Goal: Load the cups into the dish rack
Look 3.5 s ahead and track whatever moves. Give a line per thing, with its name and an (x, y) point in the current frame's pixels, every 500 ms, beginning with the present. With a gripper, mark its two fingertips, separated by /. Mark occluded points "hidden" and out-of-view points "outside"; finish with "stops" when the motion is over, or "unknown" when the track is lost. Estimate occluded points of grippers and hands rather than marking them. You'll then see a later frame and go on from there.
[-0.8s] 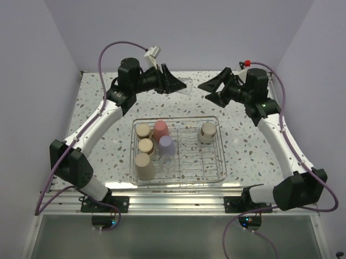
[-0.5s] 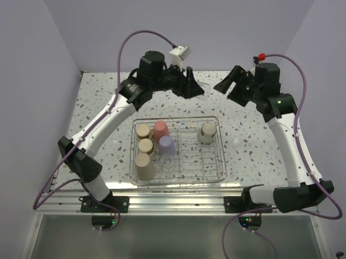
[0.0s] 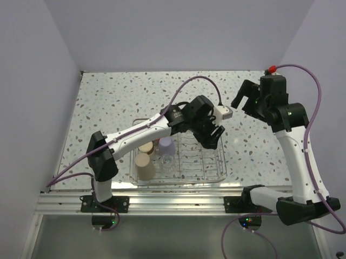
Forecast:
robot's left gripper: (209, 139)/(216, 147) (205, 153)/(211, 163) (207, 154)/(213, 164) (208, 151)/(214, 161) (203, 149)/(211, 163) (202, 131)/(214, 146) (197, 126)/(212, 141) (193, 116)/(210, 133)
robot's right gripper: (233, 102)/(253, 111) (240, 110)/(261, 118) (241, 112)/(263, 120) (240, 112)/(262, 121) (238, 111)/(260, 119) (237, 115)/(257, 124) (233, 101)/(252, 110) (220, 88)/(237, 97)

